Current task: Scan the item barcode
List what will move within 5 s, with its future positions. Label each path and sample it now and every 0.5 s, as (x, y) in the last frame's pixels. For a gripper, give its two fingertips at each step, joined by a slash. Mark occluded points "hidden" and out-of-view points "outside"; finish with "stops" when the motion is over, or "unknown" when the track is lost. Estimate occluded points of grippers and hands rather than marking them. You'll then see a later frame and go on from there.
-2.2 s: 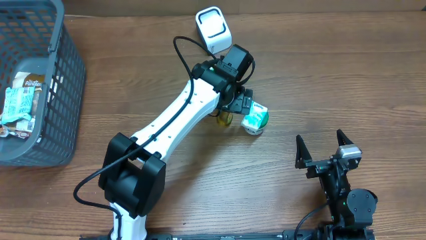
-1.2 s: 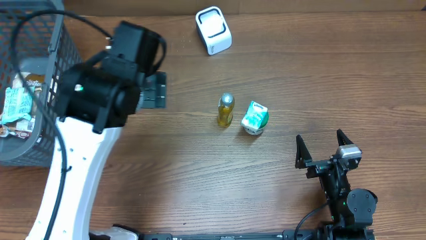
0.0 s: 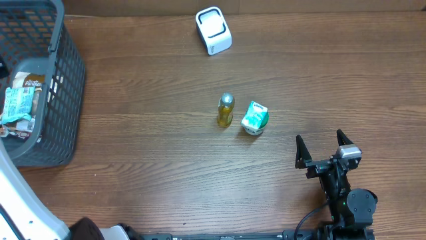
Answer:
robot's left gripper: outside outside/(17, 84) (18, 110)/(38, 105) (30, 113)/(30, 113) (17, 118)/(33, 114) (1, 114)/(37, 104) (3, 120)/(38, 110) (8, 124)/(41, 114) (12, 125)/(44, 115) (12, 126)/(44, 116) (17, 126)/(38, 119)

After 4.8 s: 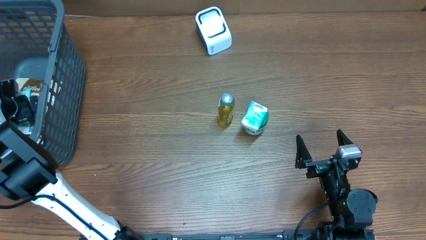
brown and cream snack pouch: (21, 109) (21, 108) (19, 70) (23, 38) (101, 59) (176, 95) (188, 116) (188, 120) stops
flat teal packet: (20, 108) hidden hidden hidden hidden hidden hidden (176, 122) (177, 123) (175, 125) (170, 129)
robot's left gripper: (13, 127)/(45, 117) (24, 122)/(33, 120) (35, 98)/(43, 94) outside (104, 67)/(113, 63) (167, 107)/(174, 105) (175, 124)/(182, 122) (164, 128)/(193, 122) (165, 117)/(194, 111) (171, 118)/(183, 116) (173, 125)/(176, 125)

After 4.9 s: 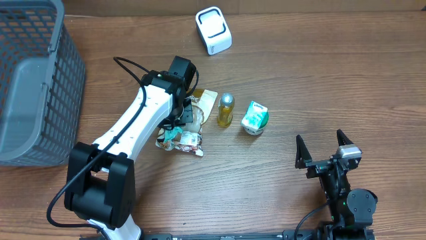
flat teal packet: (171, 128) (165, 135) (158, 136) (155, 134) stops
robot's left gripper: (173, 123)/(177, 122) (166, 130)/(180, 131) (159, 132)/(162, 132) (139, 124)/(144, 123) (114, 119)/(139, 110) stops
robot's right gripper: (301, 136)/(336, 131) (301, 136)/(336, 131) (301, 136)/(336, 131) (301, 136)/(336, 131) (301, 136)/(336, 131) (301, 136)/(336, 131) (301, 136)/(336, 131) (301, 136)/(336, 131) (299, 138)/(331, 132) (308, 113)/(342, 114) (285, 104)/(302, 110)

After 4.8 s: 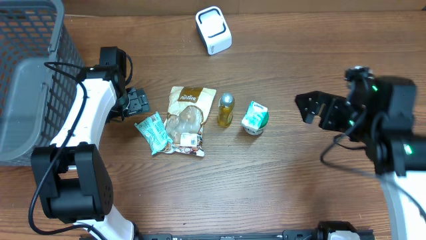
small teal and white tissue pack: (254, 115) (254, 115) (254, 115) (254, 115) (254, 115) (276, 105) (288, 107) (292, 114) (294, 119) stops
robot's right gripper: (296, 99)/(326, 106) (267, 116)/(280, 121) (258, 112)/(271, 118) (258, 115)/(269, 120) (263, 119)/(263, 119) (280, 103)/(280, 103) (296, 106)/(296, 106) (300, 113)/(300, 113) (296, 114)/(309, 119) (284, 101)/(305, 112) (264, 89)/(296, 100)

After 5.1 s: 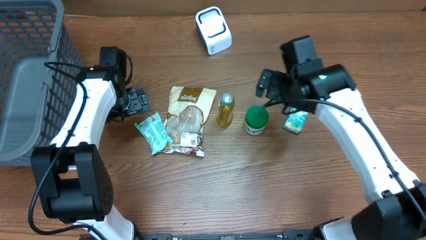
white jar with green lid: (256, 121) (256, 121) (256, 121) (256, 121) (256, 121) (259, 125) (263, 127) (265, 125) stops
robot's right gripper: (258, 86)/(290, 97) (251, 103)/(279, 117) (243, 108)/(270, 124) (244, 110)/(270, 126) (248, 118)/(269, 131) (250, 126)/(269, 132) (255, 129)/(275, 128) (255, 124)/(285, 125) (259, 123)/(277, 129) (260, 125)/(279, 125) (256, 120)/(278, 122)

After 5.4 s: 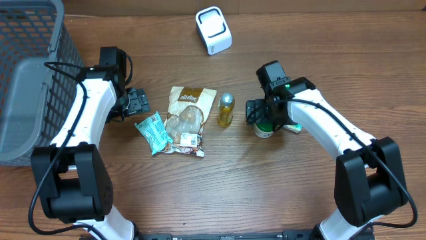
white jar with green lid: (265, 123) (265, 123) (265, 123) (264, 125) (262, 131) (258, 140) (253, 149) (252, 151) (257, 139) (264, 123) (268, 114)
robot's right gripper: (251, 117)/(281, 118) (251, 117)/(280, 117) (252, 123)/(280, 124) (254, 123)/(275, 124) (258, 125)/(277, 127) (245, 144)/(263, 151) (241, 146)/(258, 156) (241, 146)/(257, 156) (241, 146)/(257, 156) (245, 139)/(262, 146) (265, 72)/(283, 73)

